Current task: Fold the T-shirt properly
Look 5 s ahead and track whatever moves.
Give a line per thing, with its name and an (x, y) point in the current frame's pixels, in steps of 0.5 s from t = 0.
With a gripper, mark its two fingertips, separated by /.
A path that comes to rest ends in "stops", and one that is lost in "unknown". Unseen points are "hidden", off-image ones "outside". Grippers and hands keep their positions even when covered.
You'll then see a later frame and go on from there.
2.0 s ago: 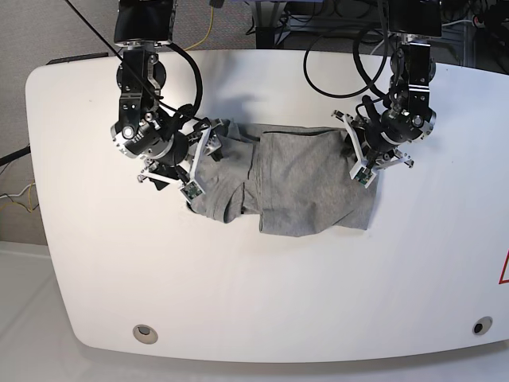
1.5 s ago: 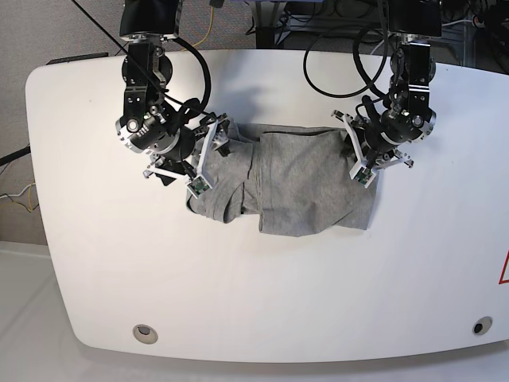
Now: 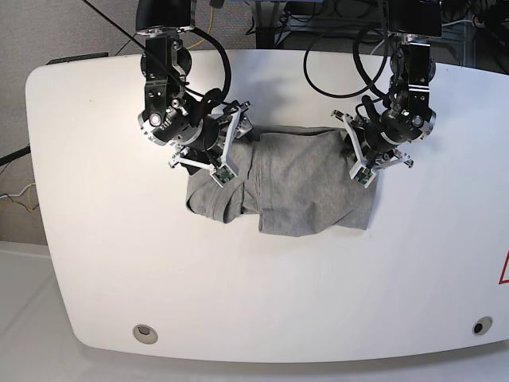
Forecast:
robot's right gripper: (250, 141)/(223, 159) (254, 141)/(228, 158) (248, 148)/(222, 165) (237, 156)/(211, 174) (229, 160)/(203, 176) (222, 162)/(195, 177) (241, 155)/(215, 172) (244, 158)/(219, 174) (229, 164)/(219, 170) (216, 168)/(212, 170) (210, 167)/(206, 170)

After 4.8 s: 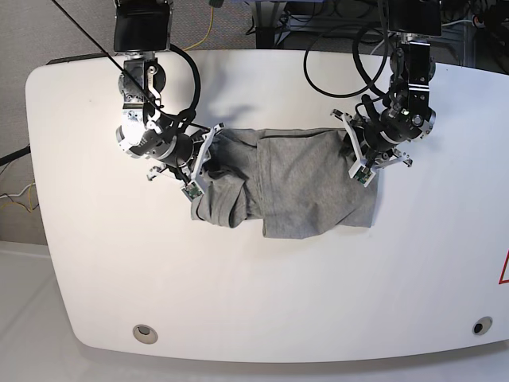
grey T-shirt: (285, 179) (284, 178) (285, 179) (292, 180) (300, 181) (307, 181) (308, 179) (308, 178) (309, 174) (310, 168) (309, 165)
robot's left gripper: (353, 157)/(344, 151) (352, 157)/(344, 151) (352, 157)/(344, 151) (350, 156)/(342, 151) (342, 155)/(333, 149) (339, 155)/(331, 148) (338, 154)/(329, 147) (337, 152)/(328, 146) (336, 151)/(328, 145) (339, 147)/(330, 140) (343, 148)/(335, 142)
robot's right gripper: (213, 168)/(209, 170) (204, 171)/(200, 174) (205, 187)/(201, 190) (241, 185)/(237, 188) (273, 182)/(269, 186) (302, 194)/(298, 198) (316, 186)/(312, 191) (319, 182)/(316, 187) (322, 181)/(319, 185) (325, 181)/(322, 185) (329, 178)/(320, 188)

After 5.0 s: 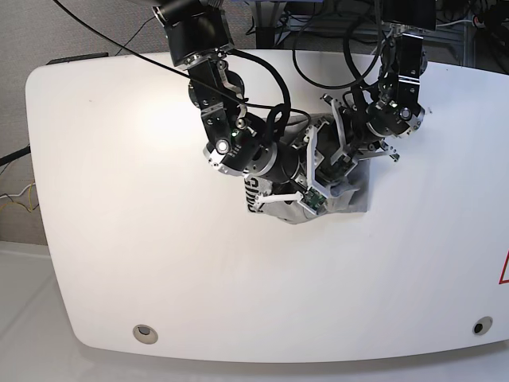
robot's left gripper: (343, 148)/(335, 142) (357, 154)/(348, 147) (366, 172)/(357, 165) (367, 176)/(358, 169) (371, 181)/(362, 174) (368, 182)/(359, 175) (358, 168)/(349, 161) (349, 158)/(348, 157) (339, 145)/(338, 144) (334, 137)/(333, 137) (338, 138)/(338, 137)
robot's right gripper: (329, 178)/(320, 188) (339, 167)/(326, 184) (344, 166)/(331, 184) (344, 172)/(331, 190) (344, 188)/(323, 212) (328, 200)/(315, 214) (306, 210)/(305, 210) (314, 201)/(313, 202) (314, 194)/(313, 194) (314, 189)/(313, 189) (301, 186)/(301, 186)

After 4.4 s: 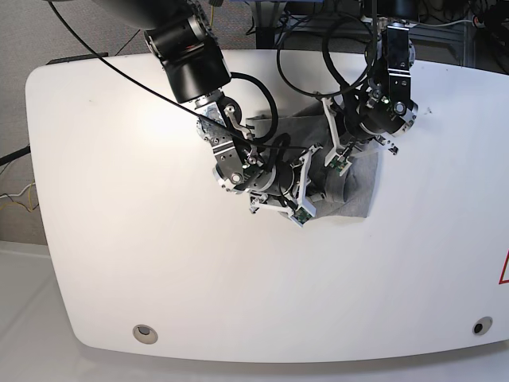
grey T-shirt: (312, 166) (309, 165) (307, 164) (294, 160) (284, 160) (278, 157) stops
robot's left gripper: (335, 139)/(334, 138) (339, 136)/(338, 135) (348, 146)/(347, 145) (356, 161)/(356, 160) (357, 171)/(356, 170) (350, 162)/(349, 161) (348, 171)/(347, 170) (324, 166)/(323, 165) (302, 166)/(301, 166) (302, 156)/(301, 155) (302, 147)/(301, 147)
robot's right gripper: (313, 190)/(313, 191) (305, 187)/(304, 187) (294, 184)/(294, 184) (278, 180)/(278, 180) (264, 177)/(263, 177) (260, 178)/(259, 179) (257, 209)/(256, 209) (262, 207)/(261, 207) (271, 217)/(270, 217) (274, 214)/(274, 215) (276, 211)/(275, 212)

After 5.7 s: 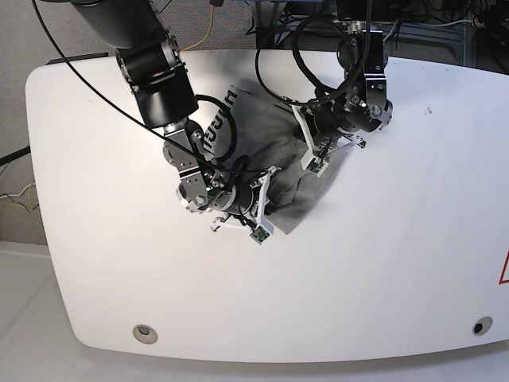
grey T-shirt: (274, 157) (261, 156) (252, 155) (245, 155) (238, 155) (236, 156) (236, 156) (236, 156) (236, 156) (236, 156) (236, 162)
robot's left gripper: (300, 139)/(299, 139) (309, 148)/(308, 148) (320, 155)/(319, 155) (327, 170)/(326, 170) (319, 165)/(318, 165) (303, 158)/(302, 158) (298, 157)/(297, 156) (260, 146)/(259, 146) (256, 137)/(255, 136) (256, 124)/(255, 123) (256, 129)/(255, 129)
robot's right gripper: (270, 210)/(269, 211) (248, 209)/(247, 210) (239, 202)/(238, 203) (227, 195)/(227, 196) (212, 207)/(212, 207) (215, 222)/(214, 223) stops

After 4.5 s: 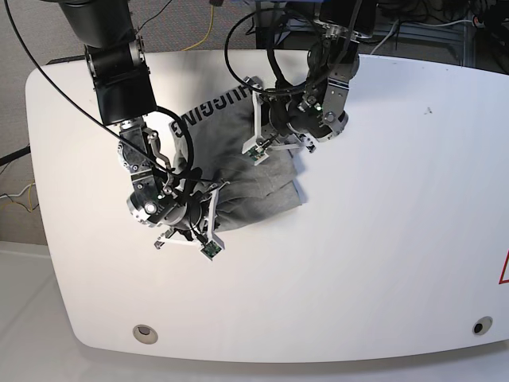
grey T-shirt: (236, 156) (236, 162) (240, 167) (243, 168) (245, 170) (248, 172) stops
robot's left gripper: (256, 124)/(255, 123) (256, 129)/(255, 129) (274, 138)/(274, 138) (275, 138)/(274, 137) (275, 138)/(274, 137) (294, 147)/(293, 147) (316, 154)/(315, 154) (311, 152)/(310, 152) (320, 170)/(319, 170) (321, 173)/(320, 172) (305, 162)/(304, 161)
robot's right gripper: (214, 227)/(213, 227) (214, 226)/(213, 226) (209, 221)/(208, 221) (220, 210)/(220, 211) (217, 208)/(217, 208) (211, 202)/(211, 202) (209, 199)/(208, 200) (211, 203)/(210, 204) (202, 217)/(202, 218) (196, 231)/(195, 232) (170, 207)/(169, 207)

